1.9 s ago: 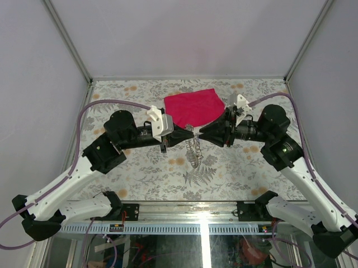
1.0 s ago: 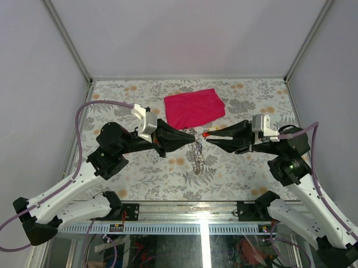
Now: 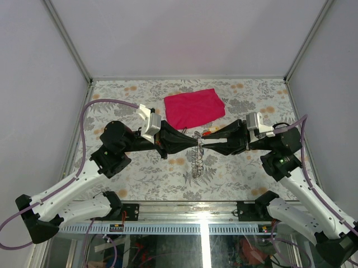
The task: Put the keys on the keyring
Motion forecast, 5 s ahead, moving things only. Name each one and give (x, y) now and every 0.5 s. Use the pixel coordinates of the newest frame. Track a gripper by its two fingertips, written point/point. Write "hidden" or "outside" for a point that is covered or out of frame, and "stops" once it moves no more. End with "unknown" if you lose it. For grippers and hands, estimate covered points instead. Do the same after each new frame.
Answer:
large metal keyring with clips: (197, 155) (199, 156) (199, 156) (196, 157) (191, 158) (187, 159) (187, 162) (199, 167) (200, 168) (194, 168) (189, 167)
key with blue tag: (201, 151) (202, 151) (202, 152) (201, 153) (200, 154) (199, 155) (200, 158) (202, 164) (200, 164) stops
robot's left gripper: (199, 142)/(199, 142) (199, 142)/(199, 142) (200, 143)/(200, 143) (195, 134)/(196, 141) (188, 133)/(191, 141) (176, 140)/(180, 149) (182, 148)/(184, 157) (190, 151)/(191, 159) (194, 154)/(194, 159) (195, 157)/(195, 158) (195, 157)/(195, 158)
robot's right gripper: (202, 144)/(202, 137) (201, 144)/(200, 138) (200, 143)/(200, 143) (203, 140)/(203, 140) (208, 142)/(208, 142) (196, 149)/(196, 149) (198, 153)/(198, 153) (198, 158)/(198, 158) (195, 157)/(195, 157) stops

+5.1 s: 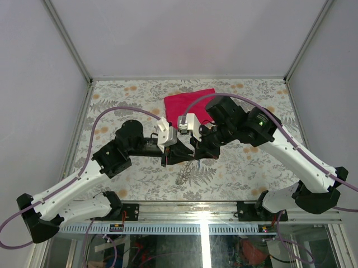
large metal keyring with clips: (187, 167) (194, 167) (195, 168) (193, 167) (192, 167) (192, 164) (190, 160) (186, 148) (183, 140) (184, 141) (187, 142)
key with blue tag: (199, 164) (199, 164) (200, 164) (199, 163) (199, 163) (196, 160) (195, 155) (190, 143) (187, 135) stops
robot's left gripper: (195, 155)/(195, 159) (194, 155)/(194, 160) (195, 156)/(195, 158) (195, 156)/(195, 158) (195, 157)/(195, 158) (195, 156)/(195, 156) (193, 150)/(193, 150) (186, 134)/(186, 134) (185, 126)/(185, 126) stops
robot's right gripper: (195, 157)/(195, 157) (195, 157)/(195, 157) (195, 157)/(195, 157) (195, 157)/(195, 157) (195, 157)/(195, 157) (195, 156)/(195, 155) (198, 145)/(200, 138) (204, 120)/(209, 117) (194, 124)/(198, 122) (190, 125)/(192, 122) (188, 128)/(190, 126)

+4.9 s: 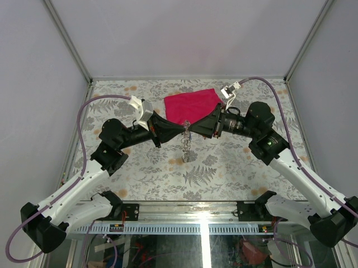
large metal keyring with clips: (187, 142) (188, 142) (187, 141) (187, 142) (187, 144) (189, 146) (189, 151) (188, 150) (187, 150) (188, 151) (190, 153)
key with blue tag: (189, 137) (190, 136) (191, 137) (190, 138) (190, 139) (191, 141) (193, 145) (193, 147) (193, 148) (194, 149) (195, 151)
robot's left gripper: (186, 127)/(186, 127) (186, 127)/(186, 127) (186, 128)/(186, 128) (186, 129)/(186, 129) (186, 130)/(186, 130) (187, 132)/(187, 132) (189, 137)/(189, 137) (189, 137)/(189, 137) (190, 137)/(190, 137) (189, 136)/(189, 139) (184, 133)/(185, 140)
robot's right gripper: (189, 128)/(190, 126) (189, 128)/(189, 128) (190, 130)/(190, 130) (189, 131)/(189, 131) (188, 131)/(189, 130) (200, 129)/(202, 122) (198, 136)/(199, 127) (192, 139)/(192, 132) (189, 142)/(189, 138) (190, 139)/(190, 139) (194, 141)/(194, 141)

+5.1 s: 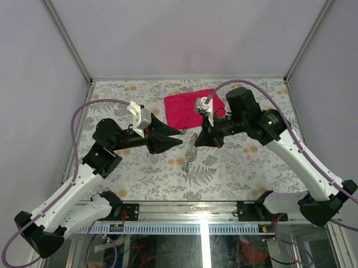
large metal keyring with clips: (191, 153) (197, 161) (200, 159) (192, 161) (194, 161) (194, 163) (189, 162) (189, 159) (192, 159) stops
key with blue tag: (196, 152) (199, 156) (201, 157) (198, 158) stops
robot's left gripper: (182, 134)/(184, 140) (179, 138)/(180, 144) (182, 140)/(184, 147) (189, 145)/(190, 153) (193, 147)/(193, 155) (194, 147)/(194, 153) (193, 146)/(194, 152) (192, 145)/(193, 150) (193, 148)/(193, 151) stops
robot's right gripper: (195, 144)/(195, 144) (198, 153)/(198, 153) (200, 150)/(200, 150) (196, 152)/(196, 152) (195, 152)/(195, 152) (196, 153)/(196, 153) (195, 153)/(195, 153) (194, 151)/(194, 151) (194, 150)/(194, 150) (194, 151)/(194, 151) (193, 149)/(194, 144)

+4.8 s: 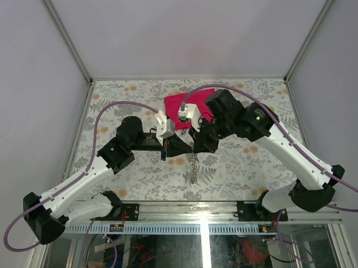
large metal keyring with clips: (193, 163) (195, 159) (195, 154) (195, 148) (194, 147) (193, 145) (193, 146) (193, 147) (192, 148) stops
key with blue tag: (197, 159) (198, 154) (199, 148) (200, 141) (199, 140) (199, 140) (198, 140) (197, 141) stops
robot's left gripper: (193, 151)/(193, 151) (196, 148)/(196, 148) (196, 141)/(196, 141) (195, 134)/(195, 134) stops
robot's right gripper: (194, 151)/(194, 151) (196, 139)/(200, 133) (197, 132)/(204, 128) (199, 132)/(205, 130) (198, 131)/(202, 130) (197, 132)/(199, 132) (199, 131)/(199, 131) (197, 132)/(201, 131) (195, 132)/(199, 131) (194, 135)/(197, 134) (196, 134)/(196, 134)

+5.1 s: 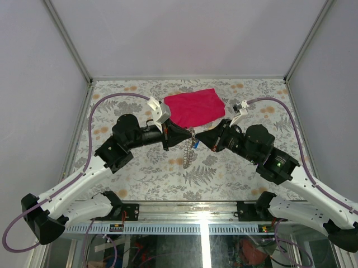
large metal keyring with clips: (189, 148) (189, 148) (186, 148) (187, 148) (189, 151) (191, 158) (191, 162) (190, 163) (194, 158) (197, 156) (199, 158)
key with blue tag: (196, 143) (196, 144) (193, 145) (193, 146) (195, 149) (195, 155) (195, 159) (195, 160) (198, 156) (201, 154) (205, 156)
robot's left gripper: (193, 135)/(193, 135) (192, 136)/(192, 136) (192, 137)/(192, 137) (192, 138)/(192, 138) (192, 140)/(192, 140) (193, 147)/(193, 147) (193, 152)/(193, 152) (193, 153)/(193, 153) (192, 145)/(192, 150) (190, 138)/(191, 143) (190, 138)/(191, 143)
robot's right gripper: (197, 134)/(197, 134) (196, 136)/(196, 136) (193, 137)/(193, 137) (190, 139)/(191, 138) (196, 138)/(199, 134) (196, 149)/(198, 141) (193, 154)/(193, 149) (192, 153)/(192, 153) (196, 149)/(196, 149) (199, 146)/(199, 146) (203, 149)/(203, 149)

